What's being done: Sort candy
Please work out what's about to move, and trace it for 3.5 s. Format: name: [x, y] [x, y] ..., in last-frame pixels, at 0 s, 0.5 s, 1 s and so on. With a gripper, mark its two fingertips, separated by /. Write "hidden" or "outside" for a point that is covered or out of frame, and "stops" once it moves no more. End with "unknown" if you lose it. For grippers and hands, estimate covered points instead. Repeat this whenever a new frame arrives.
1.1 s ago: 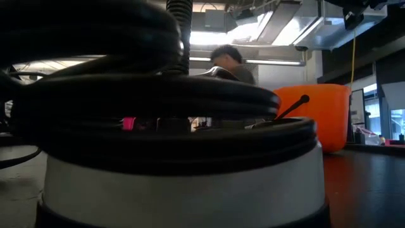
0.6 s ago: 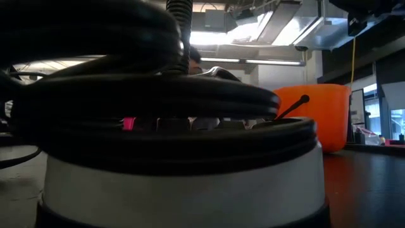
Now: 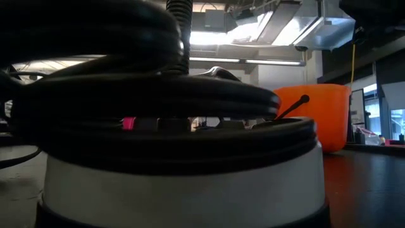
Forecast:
right gripper: [339, 5]/[341, 3] [334, 22]/[336, 19] [329, 31]/[331, 28] [327, 36]/[330, 33] stops

